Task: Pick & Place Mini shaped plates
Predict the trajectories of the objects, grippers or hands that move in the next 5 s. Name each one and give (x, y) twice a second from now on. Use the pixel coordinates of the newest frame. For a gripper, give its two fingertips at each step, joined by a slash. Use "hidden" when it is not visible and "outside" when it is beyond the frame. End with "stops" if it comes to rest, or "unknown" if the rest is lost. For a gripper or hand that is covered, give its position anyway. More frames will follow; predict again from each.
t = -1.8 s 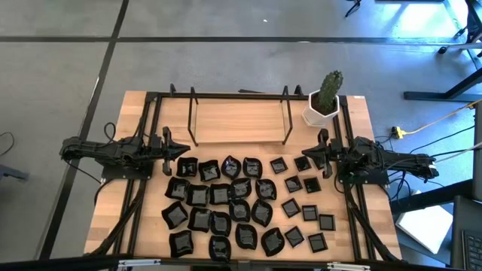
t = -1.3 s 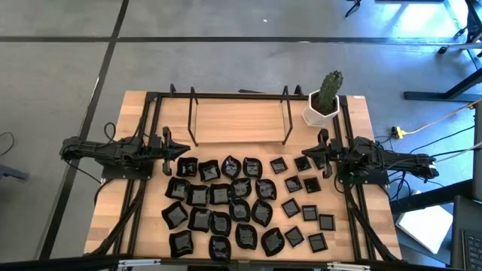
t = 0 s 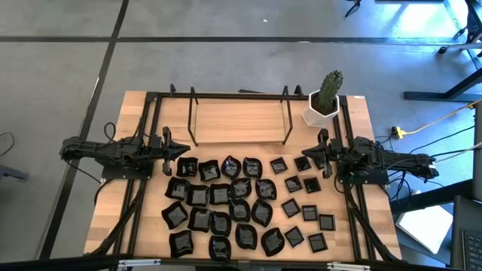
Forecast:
robot's left gripper: (190, 148)/(190, 148) (189, 146)/(189, 146) (187, 141)/(187, 141) (188, 144)/(188, 144) (190, 140)/(190, 140) (205, 138)/(206, 138) (211, 150)/(211, 155) (210, 157)/(210, 166) (209, 159)/(209, 167) (209, 159)/(209, 166) (209, 160)/(208, 160)

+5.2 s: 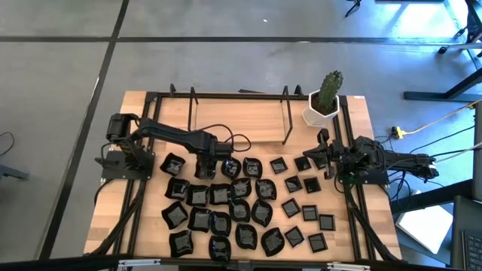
black wavy dish: (206, 169) (211, 155) (211, 143) (212, 136) (212, 134) (212, 133) stops
robot's left gripper: (208, 160)/(208, 160) (213, 143)/(213, 143) (212, 133)/(212, 133) (215, 119)/(215, 119) (213, 123)/(213, 123) (213, 123)/(213, 123) (212, 122)/(212, 123) (213, 117)/(213, 120) (202, 115)/(203, 118) (189, 134)/(189, 134) (195, 142)/(195, 142)

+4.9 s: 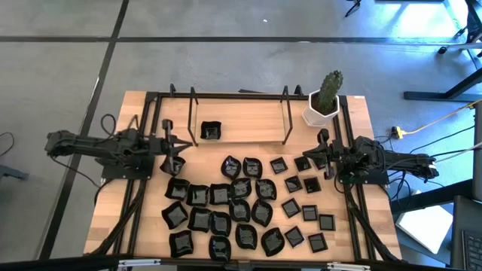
robot's right gripper: (303, 154)/(303, 154) (302, 154)/(302, 153) (301, 154)/(301, 153) (295, 150)/(295, 150) (266, 154)/(266, 154) (251, 163)/(251, 161) (259, 163)/(260, 161) (258, 167)/(261, 163) (257, 167)/(260, 163) (255, 166)/(257, 163) (255, 162)/(255, 162)

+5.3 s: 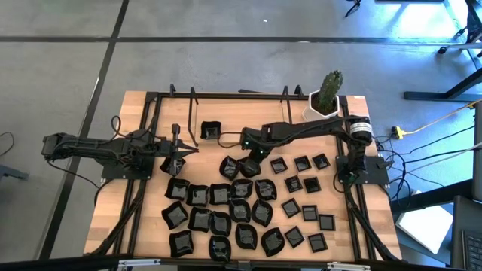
black leaf-shaped dish: (249, 167) (245, 154) (241, 142) (238, 130) (241, 127) stops
robot's right gripper: (251, 159)/(252, 159) (246, 142)/(246, 142) (245, 123)/(245, 123) (240, 122)/(240, 122) (244, 120)/(244, 119) (244, 119)/(246, 114) (242, 115)/(244, 108) (250, 128)/(250, 127) (285, 149)/(285, 148) (276, 139)/(276, 139) (278, 140)/(278, 139)

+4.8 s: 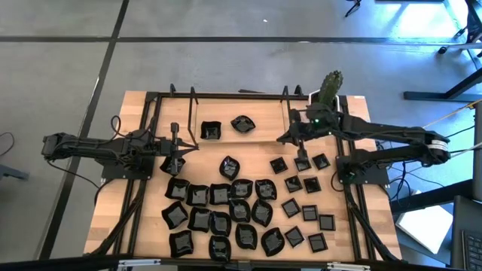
small black square dish: (279, 165) (279, 165) (279, 165) (279, 165) (279, 165) (279, 165) (277, 165) (271, 156) (265, 136) (267, 127) (267, 127)
robot's right gripper: (277, 139)/(277, 139) (280, 147)/(280, 147) (286, 159)/(285, 158) (280, 174)/(279, 169) (280, 179)/(278, 171) (280, 176)/(278, 169) (279, 171)/(279, 170) (273, 165)/(273, 164) (267, 137)/(267, 137) (267, 130)/(267, 129) (269, 130)/(269, 130)

